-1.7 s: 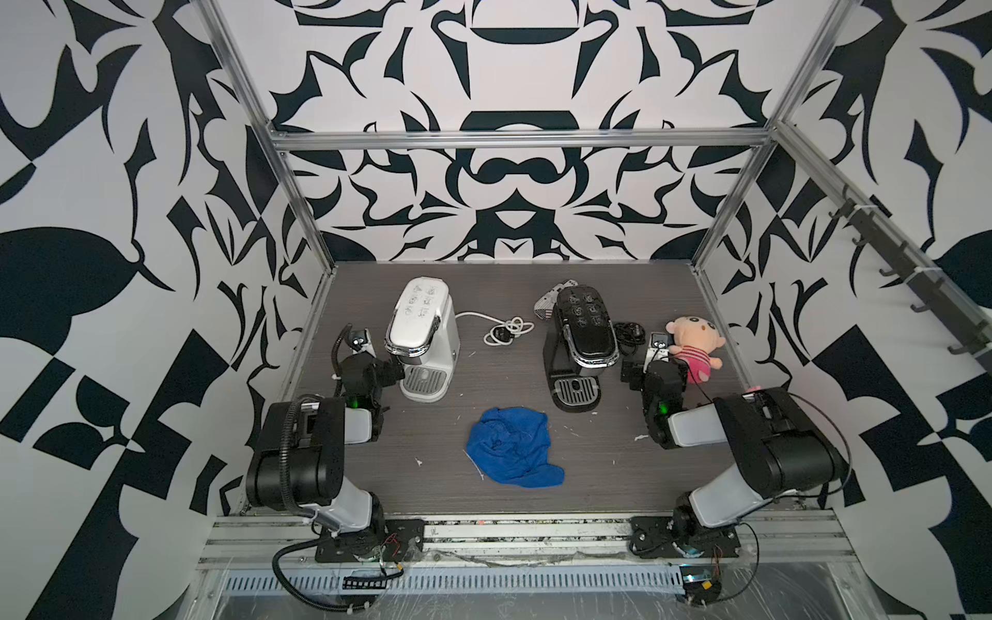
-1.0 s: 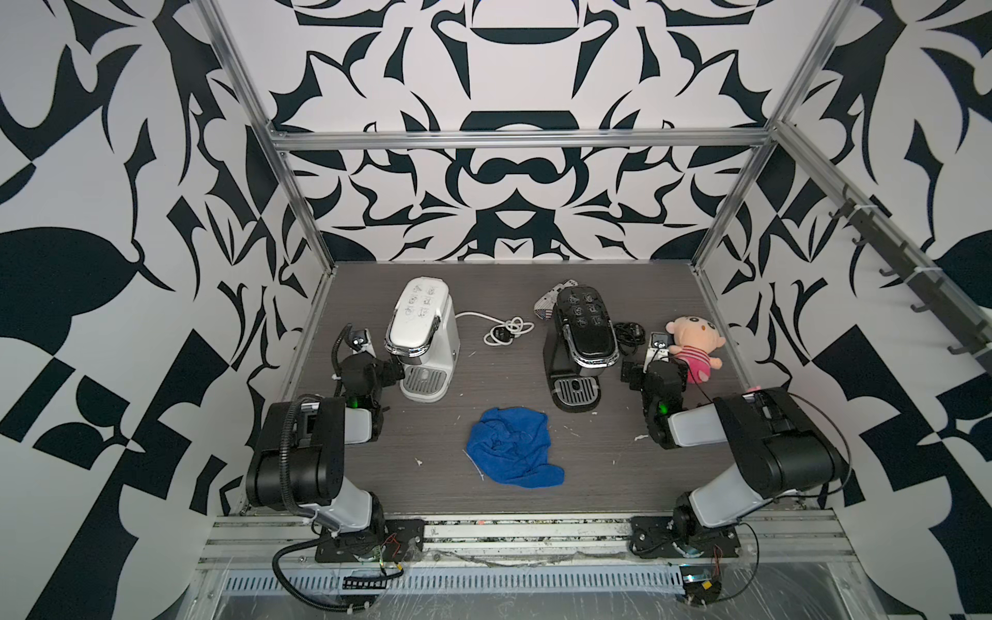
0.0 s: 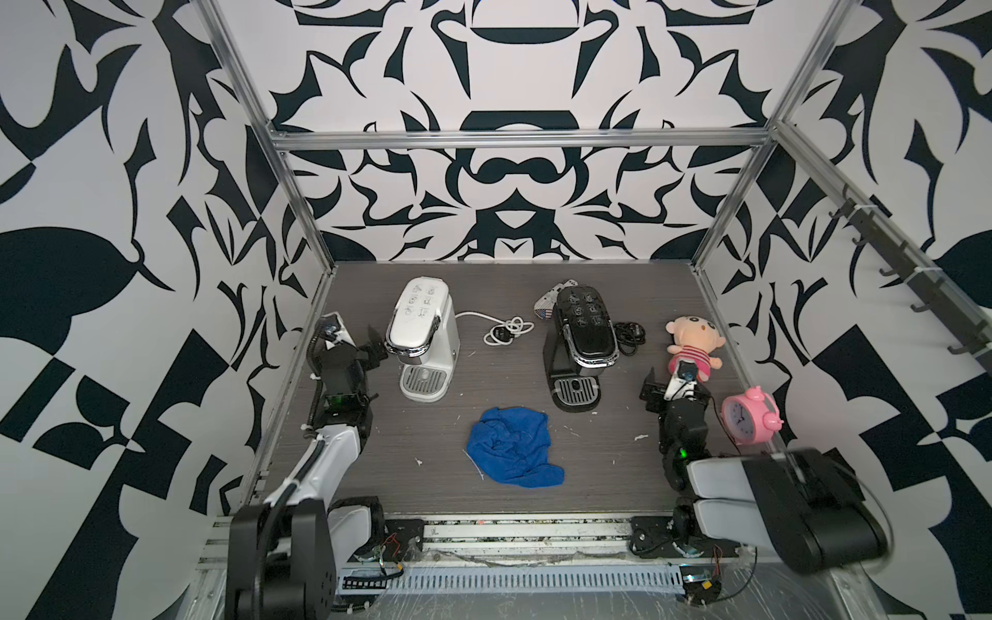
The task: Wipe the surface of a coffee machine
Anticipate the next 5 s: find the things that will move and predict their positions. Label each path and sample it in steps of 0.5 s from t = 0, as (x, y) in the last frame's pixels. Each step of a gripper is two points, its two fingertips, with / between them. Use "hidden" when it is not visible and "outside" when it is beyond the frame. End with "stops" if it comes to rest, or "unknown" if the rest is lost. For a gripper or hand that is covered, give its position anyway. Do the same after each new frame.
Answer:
blue cloth: (513, 446) (513, 446) (513, 446) (513, 446) (514, 448) (516, 450) (517, 453) (493, 429) (444, 373) (398, 323) (391, 328)
left gripper: (369, 327)/(386, 347) (375, 316)/(389, 335) (381, 305)/(392, 323) (399, 299)/(397, 322) (404, 306)/(398, 332) (394, 321)/(396, 343) (387, 327)/(393, 347) (379, 318)/(387, 338) (369, 304)/(380, 324) stops
right gripper: (643, 380)/(654, 369) (635, 346)/(642, 353) (626, 313)/(630, 338) (525, 344)/(538, 374) (465, 395)/(485, 419) (475, 431)/(492, 449) (482, 443)/(493, 456) (476, 420)/(484, 429) (440, 364)/(447, 372) (397, 312)/(402, 320) (394, 312)/(399, 321)

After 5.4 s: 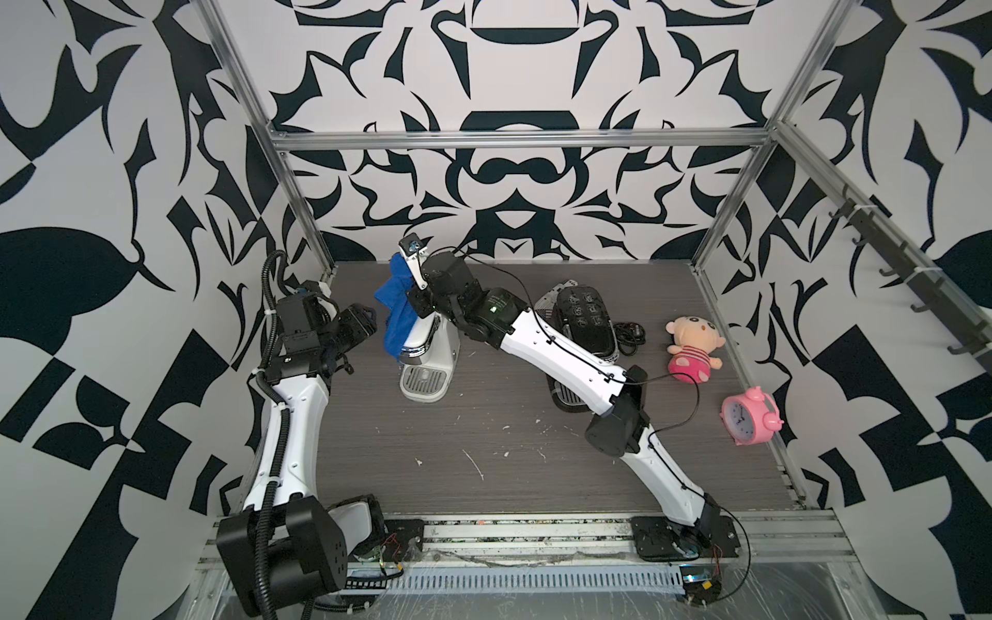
blue cloth: (400, 302) (405, 311) (405, 319) (405, 316) (407, 303) (409, 291) (405, 303) (397, 329) (408, 298) (408, 315) (418, 313)
left gripper: (369, 305)/(378, 322) (369, 304)/(377, 321) (370, 304)/(378, 321) (373, 304)/(380, 320) (375, 303)/(381, 318) (376, 302)/(383, 315) (377, 302)/(382, 315) (377, 302)/(381, 316) (378, 301)/(383, 315) (386, 299)/(389, 313) (391, 296)/(391, 310)
right gripper: (406, 291)/(411, 301) (416, 299)/(421, 307) (413, 305)/(419, 313) (413, 302)/(419, 310) (413, 295)/(419, 304) (414, 288)/(419, 297) (409, 301)/(414, 310) (400, 327)/(406, 336) (420, 291)/(423, 301) (419, 317)/(423, 326) (432, 315)/(435, 325)

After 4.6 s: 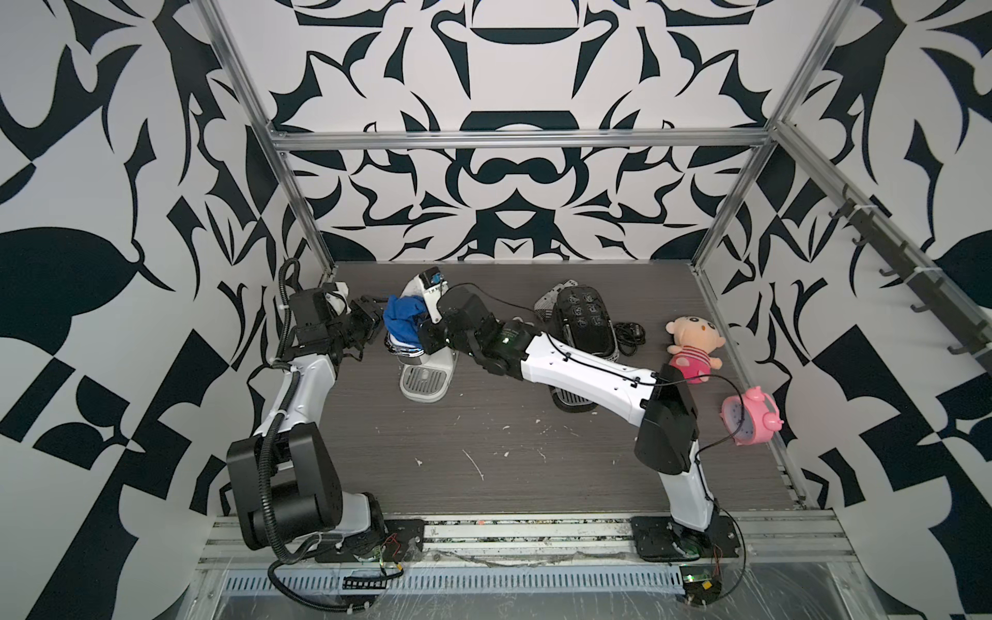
blue cloth: (406, 321) (420, 312) (434, 302) (458, 349) (459, 344) (461, 342) (456, 336) (457, 348) (452, 356) (450, 378) (452, 382)
left gripper: (387, 299)/(389, 313) (391, 295)/(391, 310) (395, 291)/(394, 307) (406, 290)/(398, 307) stops
right gripper: (415, 324)/(420, 333) (435, 314)/(438, 323) (454, 304)/(456, 313) (463, 354)/(464, 363) (462, 349)/(463, 358) (463, 346)/(465, 355) (460, 339)/(462, 349) (462, 352)/(463, 361) (457, 359)/(459, 368) (456, 376)/(459, 385) (461, 371)/(464, 380)

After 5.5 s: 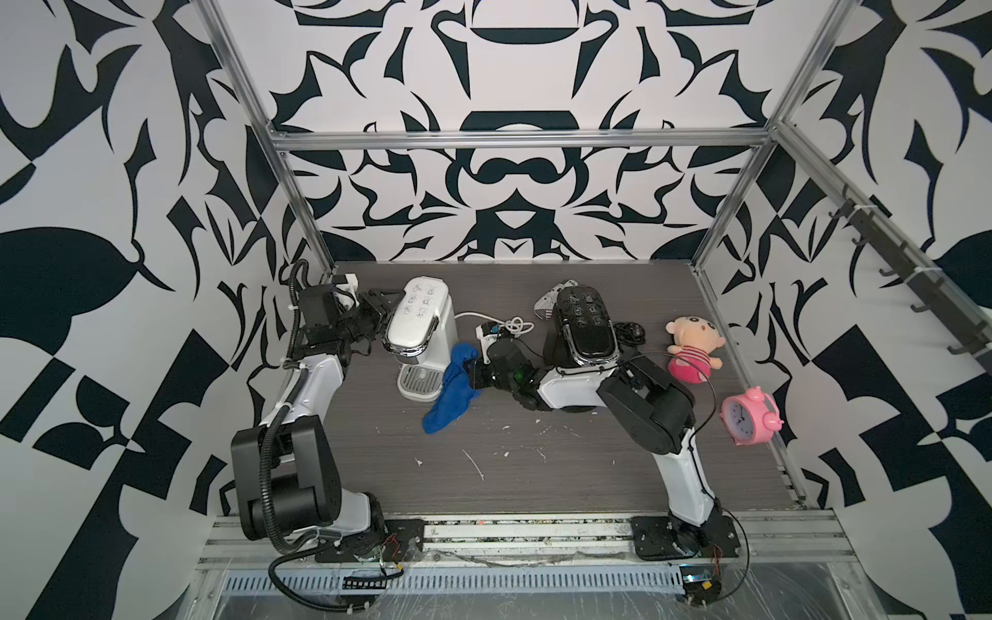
blue cloth: (454, 386) (475, 352) (476, 344) (471, 341) (468, 344) (468, 336) (422, 294) (391, 285) (393, 308) (394, 332) (393, 334)
left gripper: (403, 291)/(397, 307) (407, 299)/(401, 315) (428, 297)/(420, 318) (454, 293)/(443, 320) (475, 296)/(460, 326) (470, 300)/(458, 326) (411, 262)/(411, 282) (380, 256)/(383, 272) (384, 285)/(386, 300) (389, 315)/(389, 327) (388, 319)/(388, 330)
right gripper: (465, 366)/(468, 375) (473, 335)/(476, 344) (473, 327)/(475, 335) (471, 324)/(473, 332) (471, 326)/(473, 334) (468, 330)/(480, 344) (463, 329)/(484, 352) (450, 325)/(471, 351) (431, 318)/(446, 345) (412, 312)/(422, 339) (412, 312)/(422, 339)

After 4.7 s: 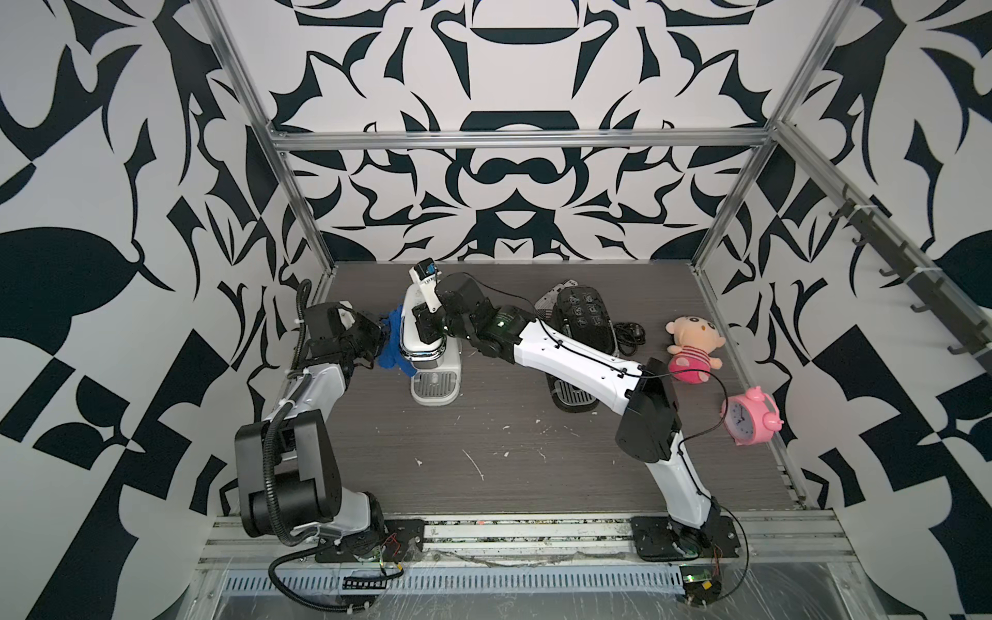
blue cloth: (395, 339) (392, 330) (403, 358) (399, 346) (396, 334) (397, 344) (390, 326) (407, 293) (422, 295) (429, 326) (423, 315)
left gripper: (391, 326)/(391, 336) (386, 315)/(386, 326) (397, 347)/(395, 358) (394, 335)/(393, 346) (392, 322)/(392, 333) (393, 331)/(392, 342) (382, 313)/(380, 324) (407, 277)/(405, 287) (429, 277)/(426, 286) (431, 310)/(429, 321) (436, 286)/(433, 297)
right gripper: (412, 312)/(422, 339) (412, 312)/(422, 339) (409, 315)/(419, 343) (408, 315)/(418, 343) (407, 315)/(417, 343) (406, 315)/(417, 343) (406, 319)/(419, 346) (450, 311)/(465, 345) (475, 313)/(490, 350) (476, 319)/(491, 356) (470, 328)/(484, 362)

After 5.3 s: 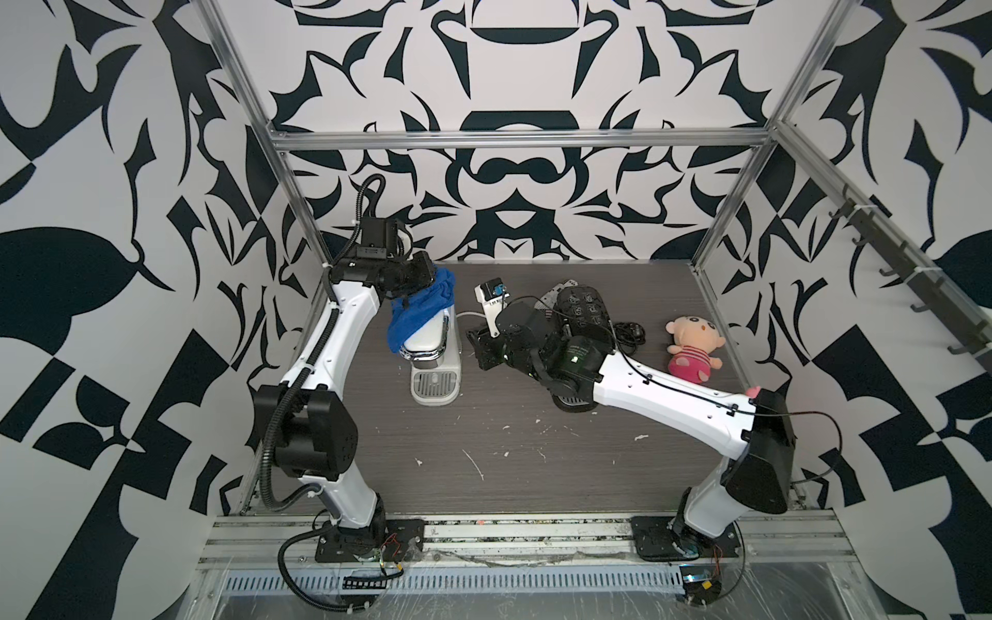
blue cloth: (420, 307) (423, 322) (428, 337) (425, 316) (425, 319) (421, 337) (421, 341) (425, 346) (438, 378) (433, 396) (428, 391)
left gripper: (439, 271)/(436, 282) (434, 296)/(431, 307) (436, 306)/(433, 317) (442, 271)/(439, 282) (443, 272)/(440, 283) (441, 288)/(438, 299) (438, 303)/(435, 314) (432, 324)/(431, 335) (440, 368)/(439, 377) (428, 380)/(426, 390) (422, 381)/(420, 392)
right gripper: (467, 333)/(481, 366) (470, 341)/(485, 374) (467, 341)/(482, 374) (467, 341)/(482, 374) (471, 344)/(486, 376) (477, 349)/(493, 381) (477, 350)/(492, 383) (476, 356)/(492, 388) (479, 360)/(495, 391) stops

